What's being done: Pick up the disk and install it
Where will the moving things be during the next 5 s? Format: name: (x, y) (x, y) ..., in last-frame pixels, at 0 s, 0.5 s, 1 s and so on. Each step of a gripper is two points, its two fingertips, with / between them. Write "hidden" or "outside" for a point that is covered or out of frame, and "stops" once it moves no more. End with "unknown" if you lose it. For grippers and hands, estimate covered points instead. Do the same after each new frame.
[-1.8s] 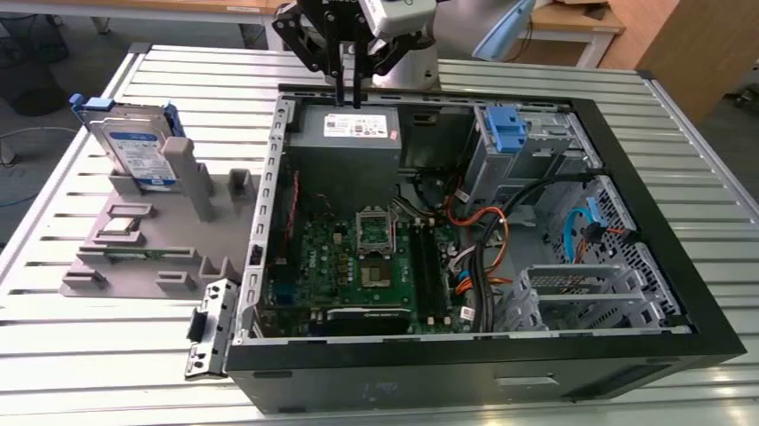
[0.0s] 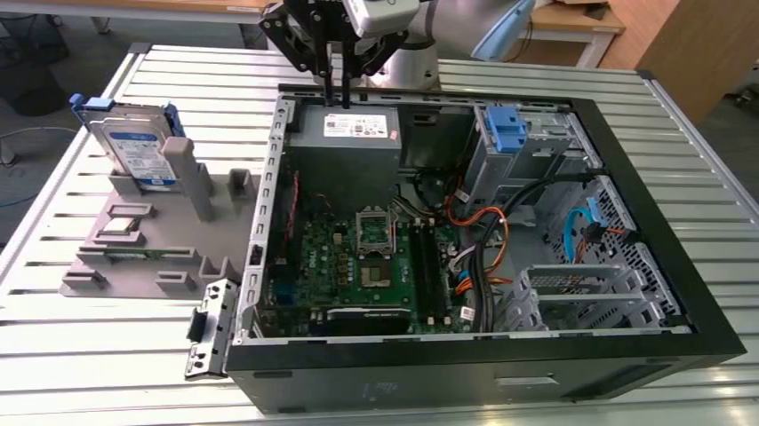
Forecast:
gripper: (346, 106)/(333, 105) (346, 106)/(333, 105) (339, 105)/(339, 105) (339, 105)/(339, 105) (339, 105)/(339, 105) (335, 105)/(334, 105) (323, 106)/(322, 106) (311, 107)/(310, 107) (307, 107)/(306, 107) stops

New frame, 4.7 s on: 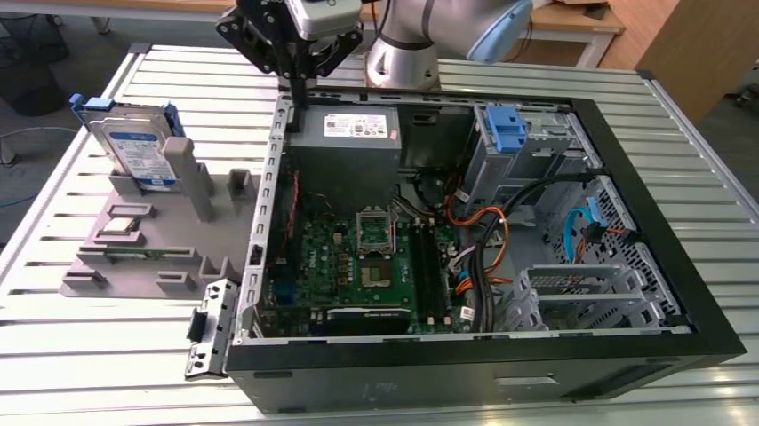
gripper: (304, 107)/(303, 107) (300, 107)/(300, 107) (295, 107)/(295, 107) (290, 106)/(289, 106) (287, 106)/(286, 106) (286, 106)/(286, 106) (286, 106)/(285, 106) (282, 106)/(281, 106) (278, 106)/(278, 106) stops

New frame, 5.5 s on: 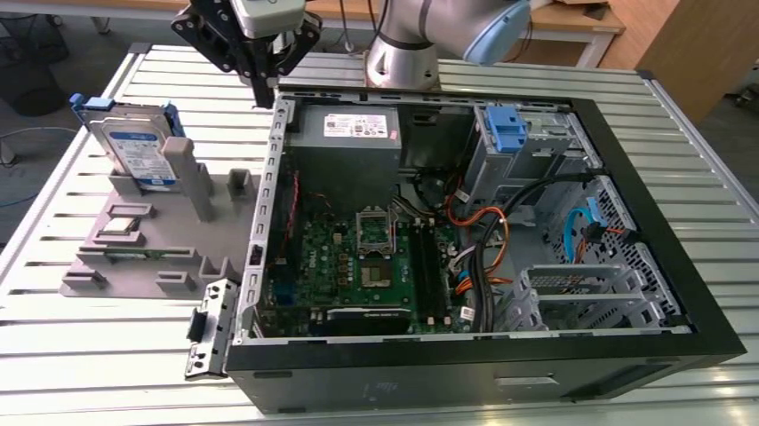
gripper: (269, 106)/(269, 106) (257, 106)/(256, 106) (243, 107)/(243, 107) (237, 107)/(236, 107) (236, 107)/(235, 107) (234, 107)/(233, 107) (230, 107)/(229, 107) (230, 107)/(229, 107) (228, 107)/(228, 107) stops

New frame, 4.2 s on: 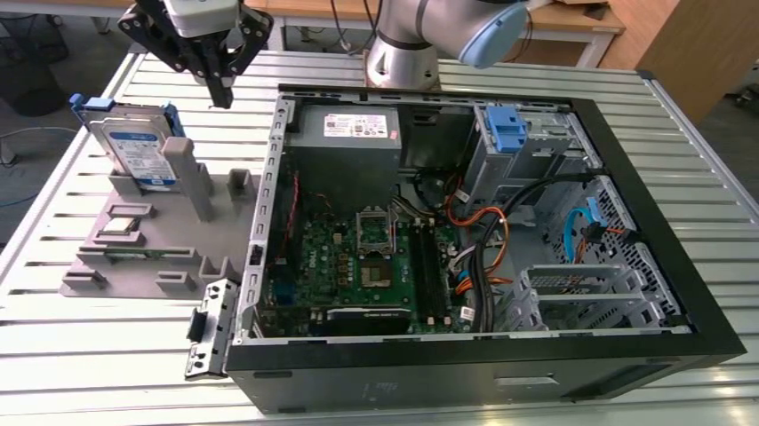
gripper: (227, 107)/(227, 107) (225, 107)/(224, 107) (223, 107)/(222, 107) (221, 107)/(221, 107) (214, 107)/(213, 107) (202, 108)/(202, 108) (191, 108)/(191, 108) (183, 108)/(183, 108) stops

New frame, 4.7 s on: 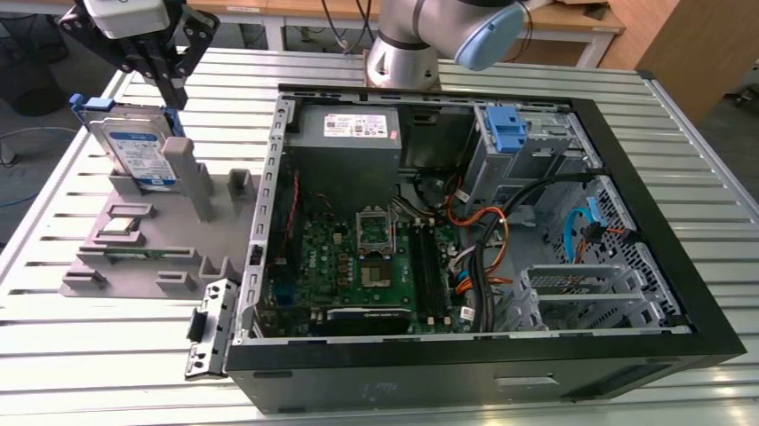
gripper: (181, 108)/(181, 108) (180, 108)/(180, 108) (169, 110)/(169, 110) (154, 112)/(154, 112) (140, 114)/(139, 114) (133, 114)/(133, 114) (134, 111)/(133, 111) (134, 108)/(133, 108) (130, 107)/(130, 107) (125, 106)/(125, 106) (123, 104)/(123, 104)

